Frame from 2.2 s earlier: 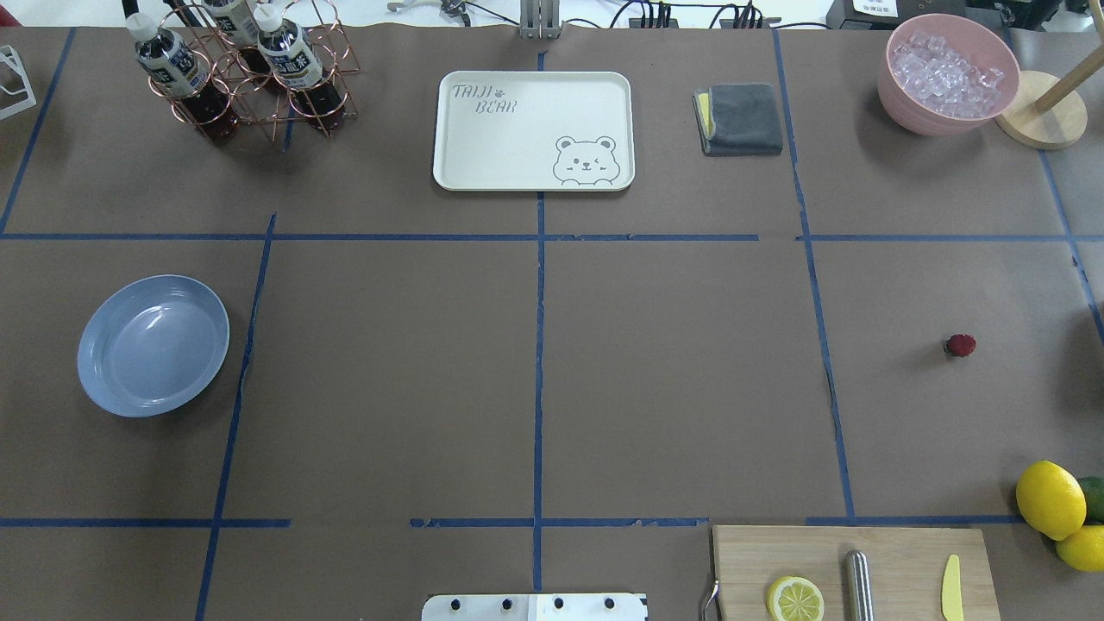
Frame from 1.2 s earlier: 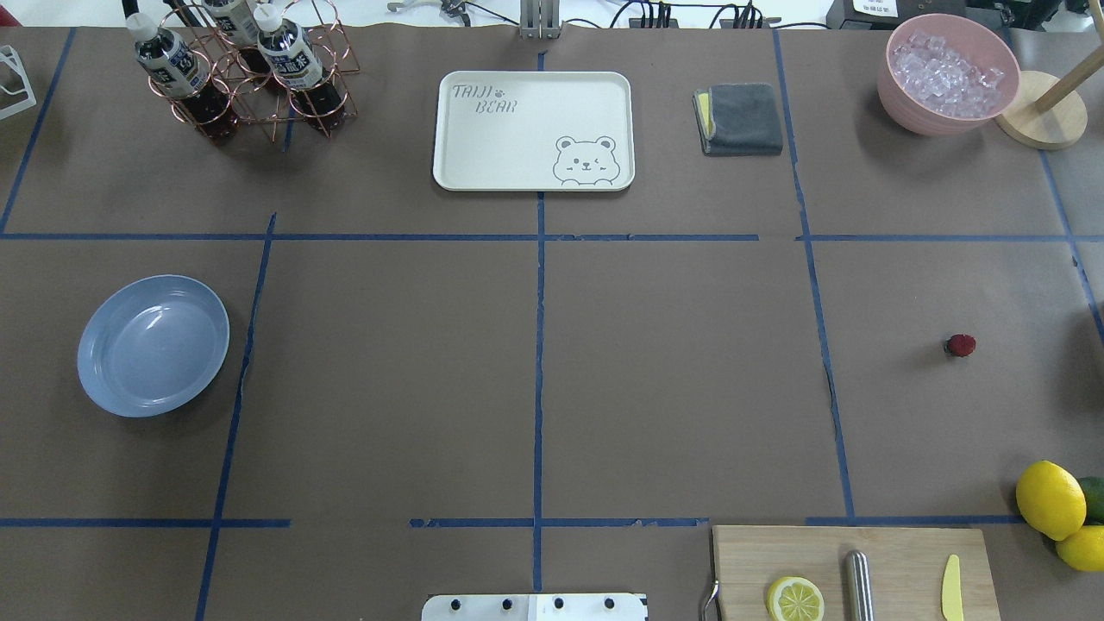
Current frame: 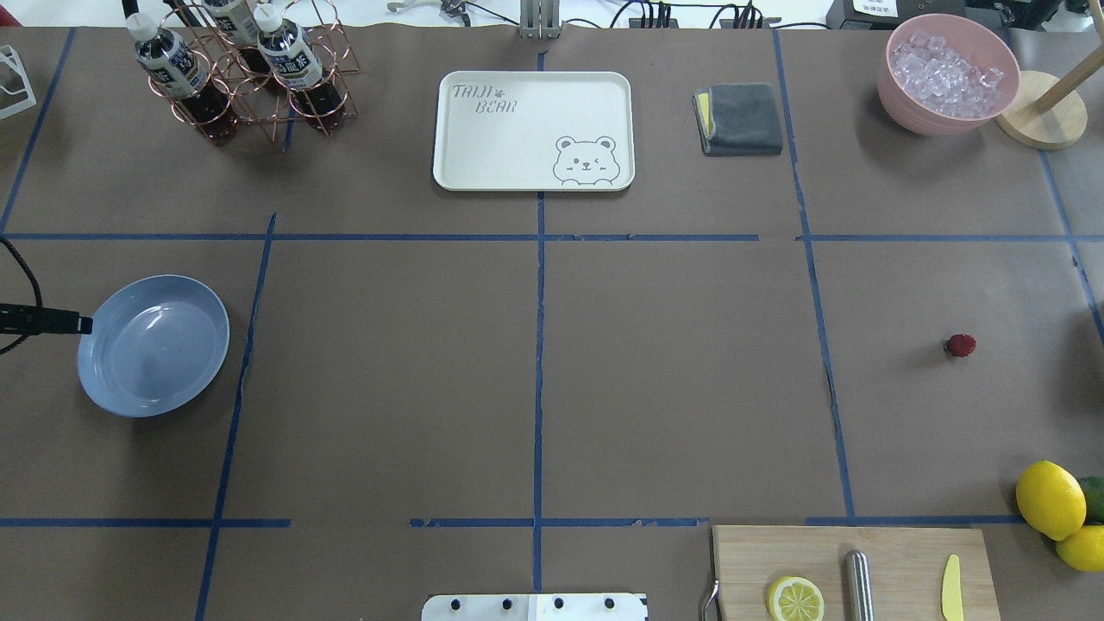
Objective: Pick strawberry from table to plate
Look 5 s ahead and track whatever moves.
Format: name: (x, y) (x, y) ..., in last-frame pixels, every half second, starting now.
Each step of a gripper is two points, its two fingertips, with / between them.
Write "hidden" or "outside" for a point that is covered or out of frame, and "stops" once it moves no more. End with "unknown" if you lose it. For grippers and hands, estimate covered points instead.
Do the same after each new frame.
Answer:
blue plate: (154, 345) (152, 346) (151, 346) (155, 346) (177, 311) (262, 294) (378, 308) (494, 323) (534, 351) stops
robot's left gripper: (28, 321)/(84, 324) (57, 336)/(105, 340) (78, 338)/(101, 340) (94, 338)/(97, 338) (101, 305)/(103, 305) (201, 237)/(203, 236) (362, 263)/(364, 261) (445, 329)/(447, 328) (464, 369)/(467, 368) (453, 378)/(488, 363) (421, 363)/(484, 340)
robot's right gripper: outside outside outside outside outside outside outside outside outside (1098, 202)/outside (1021, 229)/(1083, 231)

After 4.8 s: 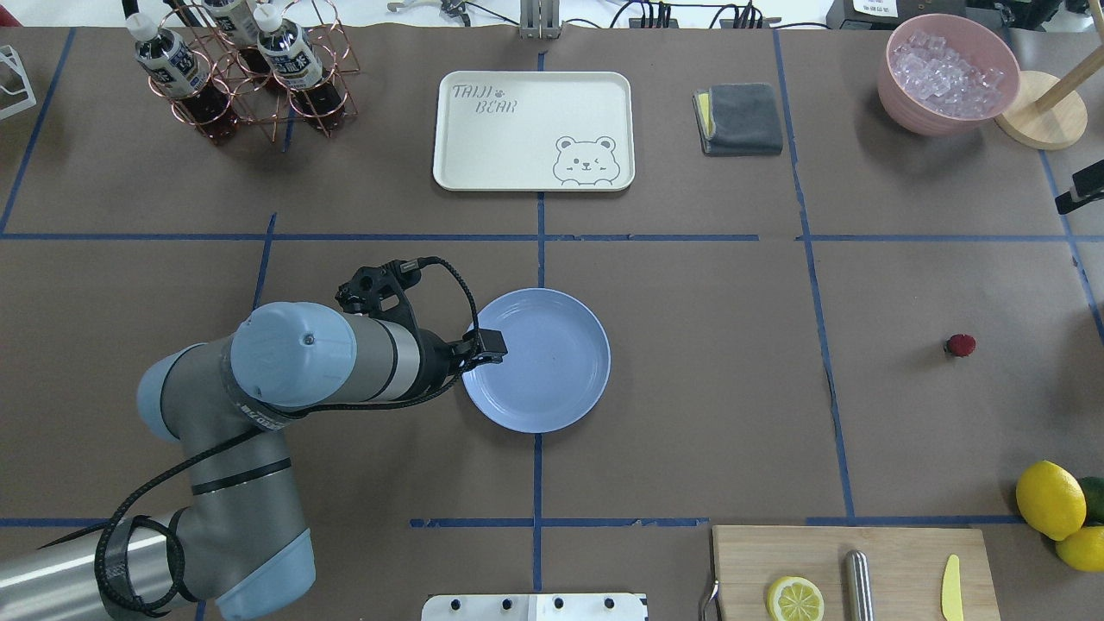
red strawberry: (959, 345) (959, 345) (959, 345) (959, 345) (959, 345) (959, 345) (937, 337) (825, 322) (713, 306) (624, 323) (564, 344)
robot's left gripper: (433, 376)/(493, 352) (392, 321)/(457, 296) (374, 297)/(440, 273) (374, 297)/(440, 272) (374, 296)/(441, 272) (375, 297)/(441, 273) (374, 297)/(440, 273) (343, 271)/(411, 256) (276, 243)/(346, 241) (180, 222)/(250, 237) (104, 197)/(173, 221)
robot's right gripper: (1048, 215)/outside (978, 271)/(1038, 273) (946, 317)/(1006, 317) (932, 335)/(992, 333) (937, 343)/(990, 341) (946, 344)/(972, 343) (938, 338)/(958, 337) (867, 303)/(887, 304) (714, 295)/(736, 299) (617, 322)/(640, 325) (553, 341)/(576, 343)

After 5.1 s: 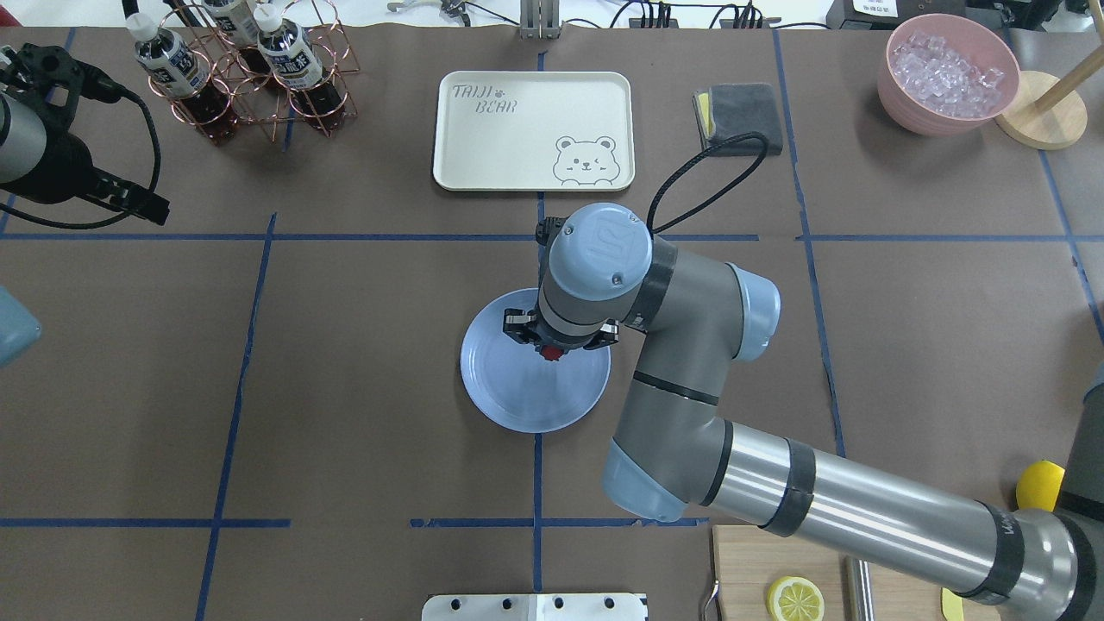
robot's left gripper: (95, 192)/(164, 218) (84, 188)/(154, 214) (80, 186)/(150, 212) (49, 172)/(121, 199) outside outside outside outside outside outside outside
robot's right gripper: (544, 346)/(566, 348) (527, 354)/(549, 355) (516, 354)/(557, 358) (514, 312)/(581, 322) (645, 243)/(718, 248) (875, 184)/(947, 175) (1099, 198)/outside outside outside outside outside

